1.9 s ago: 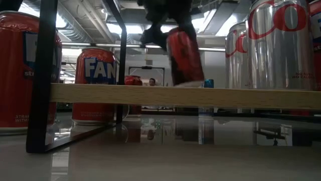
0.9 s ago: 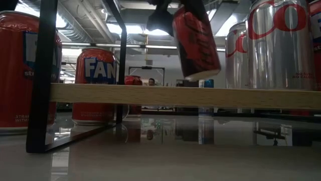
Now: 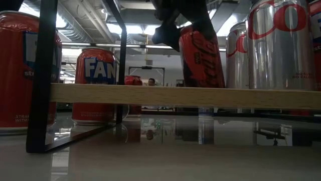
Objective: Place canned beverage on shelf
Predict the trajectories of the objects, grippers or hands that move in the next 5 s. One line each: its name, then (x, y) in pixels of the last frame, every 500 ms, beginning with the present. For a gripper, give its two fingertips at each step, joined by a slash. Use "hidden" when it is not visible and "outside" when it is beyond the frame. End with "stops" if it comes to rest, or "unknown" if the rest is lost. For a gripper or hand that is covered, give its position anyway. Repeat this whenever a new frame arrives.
robot's left gripper: (194, 56)/(211, 40) (194, 58)/(213, 39) (194, 58)/(213, 38) (202, 52)/(222, 30) (201, 46)/(220, 22) (170, 47)/(184, 31) (135, 64)/(149, 61) (130, 69)/(144, 66) (126, 80)/(141, 78) (125, 88)/(140, 87) (128, 87)/(143, 87)

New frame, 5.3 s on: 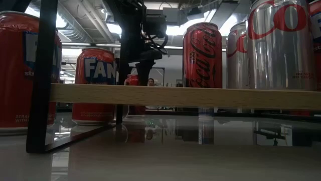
red Coca-Cola can: (135, 96) (141, 78) (147, 41) (153, 22) (170, 28) (179, 35) (186, 41) stops
robot's left gripper: (130, 88)/(143, 87) (136, 73)/(148, 71) (145, 37)/(155, 27) (150, 13)/outside (169, 25)/outside (180, 43)/(195, 21) (182, 45)/(200, 19) (184, 44)/(203, 17) (183, 44)/(203, 17) (182, 44)/(206, 14) (179, 33)/outside

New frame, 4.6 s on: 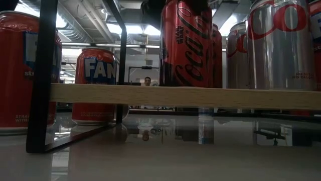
red Coca-Cola can: (187, 41) (187, 41) (187, 41) (187, 41) (187, 41) (198, 42) (208, 42) (215, 42) (219, 42) (223, 41) (228, 40)
silver Diet Coke can: (281, 42) (281, 42) (281, 42) (281, 42) (281, 42) (281, 42) (281, 42) (281, 42) (281, 42) (284, 42) (288, 42)
robot's left gripper: (182, 45)/(206, 14) (176, 27)/outside (163, 9)/outside (158, 14)/outside (155, 31)/(163, 14) (172, 37)/(180, 26) (164, 43)/(170, 35) (183, 40)/(192, 33) (170, 46)/(178, 40) (191, 33)/(201, 22) (171, 48)/(178, 44)

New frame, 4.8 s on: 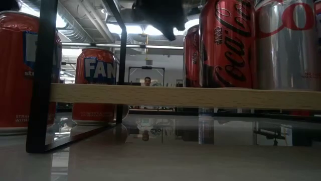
robot's left gripper: (179, 40)/(187, 31) (172, 55)/(179, 54) (186, 51)/(193, 48) (185, 49)/(192, 46) (161, 8)/outside outside outside outside outside outside (6, 21)/(24, 13)

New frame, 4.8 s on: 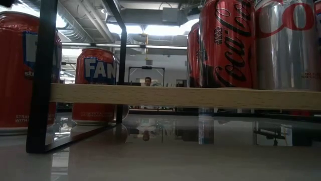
red Coca-Cola can: (207, 57) (207, 57) (207, 57) (210, 57) (214, 57) stops
red Coca-Cola can: (228, 40) (228, 40) (228, 40) (232, 40) (237, 40) stops
silver Diet Coke can: (288, 42) (288, 42) (288, 42) (292, 42) (298, 42) stops
wooden shelf with black metal frame: (186, 85) (186, 85) (186, 85) (190, 85) (195, 85) stops
robot's left gripper: outside (4, 27)/(29, 24) (15, 30)/(48, 30) (20, 31)/(56, 29) (25, 41)/(69, 41) (25, 42)/(67, 43) (17, 38)/(60, 39) (20, 24)/(59, 18) (22, 45)/(64, 34) (24, 78)/(65, 70) outside/(44, 72)

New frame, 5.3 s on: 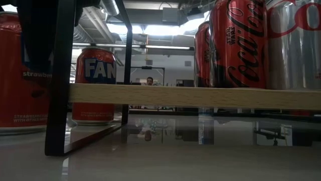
red strawberry Fanta can: (23, 72) (23, 73) (22, 60) (21, 39) hidden hidden hidden (169, 5) (168, 19) (166, 32) (164, 44)
robot's left gripper: outside/(41, 73) outside/(42, 74) outside/(39, 74) outside/(22, 8) outside outside outside outside (158, 23)/outside (156, 39)/(151, 21) (159, 56)/(145, 43)

